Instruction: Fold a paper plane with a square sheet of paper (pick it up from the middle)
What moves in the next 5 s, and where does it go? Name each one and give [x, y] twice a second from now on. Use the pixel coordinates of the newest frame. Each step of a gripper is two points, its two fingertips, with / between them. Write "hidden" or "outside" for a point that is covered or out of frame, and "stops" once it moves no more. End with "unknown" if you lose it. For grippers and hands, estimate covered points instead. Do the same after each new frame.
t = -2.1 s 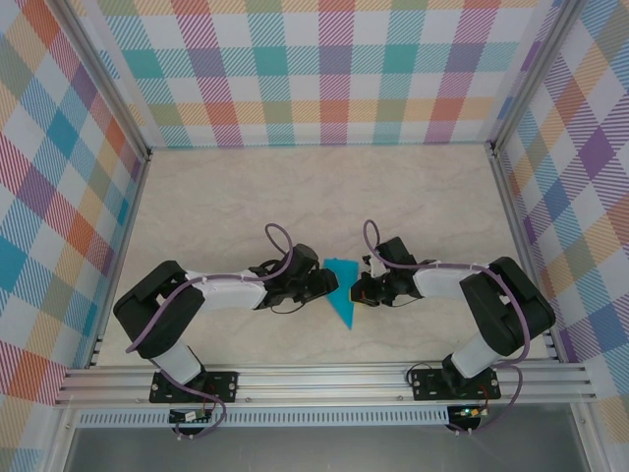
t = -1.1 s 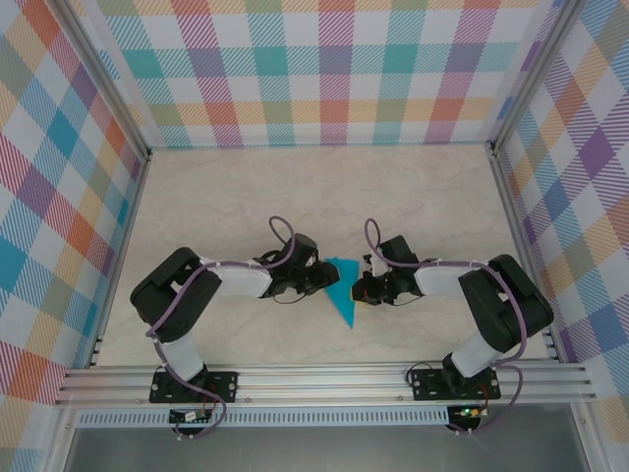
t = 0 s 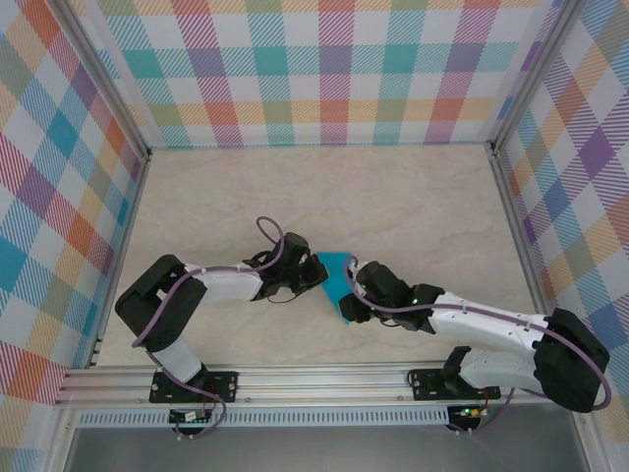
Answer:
teal folded paper: [337, 280] [340, 282] [342, 283] [342, 283] [344, 284] [347, 286] stops
robot's left gripper: [327, 276]/[327, 276] [332, 279]/[332, 279] [335, 277]/[336, 277] [336, 276]/[337, 276] [325, 278]/[337, 272] [317, 274]/[334, 265] [332, 278]/[341, 272] [337, 275]/[337, 275] stops
robot's right gripper: [343, 304]/[352, 300] [339, 312]/[354, 304] [338, 310]/[349, 303] [344, 305]/[348, 303] [349, 305]/[349, 305] [348, 308]/[350, 308] [347, 309]/[350, 307] [353, 316]/[358, 313] stops

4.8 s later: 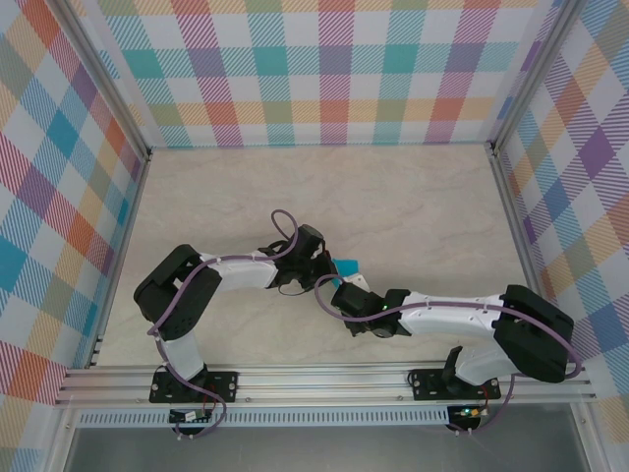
robot's left gripper: [336, 276]/[336, 276] [336, 276]/[336, 276] [335, 277]/[335, 277] [337, 275]/[337, 275] [336, 277]/[336, 277] [337, 275]/[337, 275] [336, 276]/[336, 276] [327, 278]/[336, 273] [310, 268]/[324, 261] [326, 271]/[334, 267] [341, 278]/[348, 274]
robot's right gripper: [354, 315]/[357, 313] [353, 319]/[356, 317] [352, 318]/[358, 315] [354, 320]/[358, 318] [344, 312]/[356, 306] [343, 309]/[349, 305] [345, 306]/[350, 303] [348, 304]/[348, 304] [351, 302]/[352, 302] [355, 301]/[355, 301] [358, 302]/[359, 302]

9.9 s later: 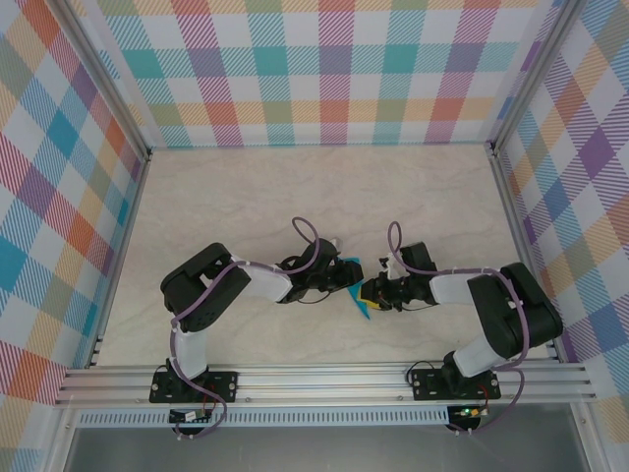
robot's right gripper: [357, 297]/[360, 300] [360, 300]/[361, 301] [360, 308]/[361, 308] [359, 312]/[365, 314] [366, 316]/[367, 316] [368, 310]/[371, 312] [355, 304]/[357, 305] [357, 307]/[358, 308] [363, 312]/[365, 313] [364, 311]/[366, 311] [367, 319]/[368, 320]

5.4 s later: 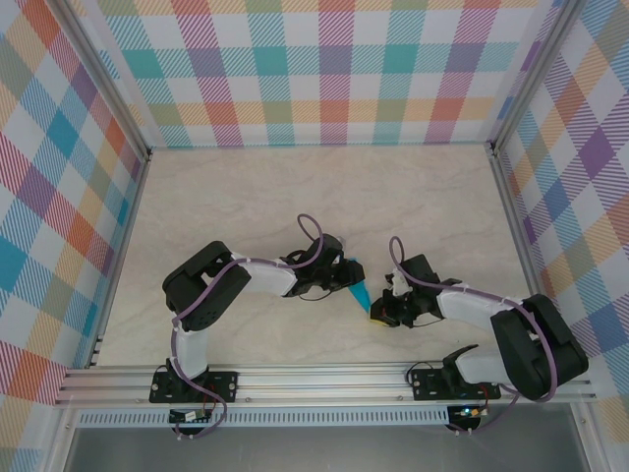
robot's left gripper: [355, 280]/[363, 277] [355, 280]/[363, 277] [355, 279]/[364, 276] [351, 272]/[361, 270] [349, 271]/[359, 268] [349, 271]/[359, 268] [344, 263]/[355, 261] [349, 271]/[359, 269] [340, 267]/[350, 265] [329, 258]/[339, 255] [329, 248]/[339, 246]
robot's right gripper: [370, 318]/[371, 318] [366, 307]/[367, 307] [368, 312]/[368, 312] [369, 312]/[369, 312] [363, 299]/[363, 299] [357, 296]/[357, 296] stops

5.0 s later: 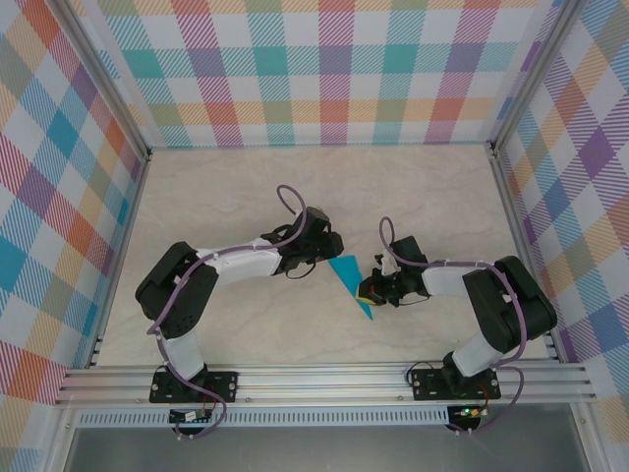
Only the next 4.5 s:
robot's left gripper: [328, 249]/[339, 246] [349, 261]/[359, 259] [348, 269]/[358, 267] [347, 269]/[356, 267] [347, 269]/[356, 267] [346, 269]/[355, 266] [346, 268]/[355, 266] [346, 268]/[355, 266] [346, 269]/[356, 266] [352, 268]/[361, 266]
robot's right gripper: [357, 297]/[357, 297] [357, 297]/[357, 297] [357, 297]/[357, 297] [359, 296]/[359, 296] [352, 290]/[352, 290] [355, 300]/[355, 300] [363, 313]/[364, 314] [365, 307]/[365, 307] [359, 302]/[359, 302] [357, 302]/[357, 302]

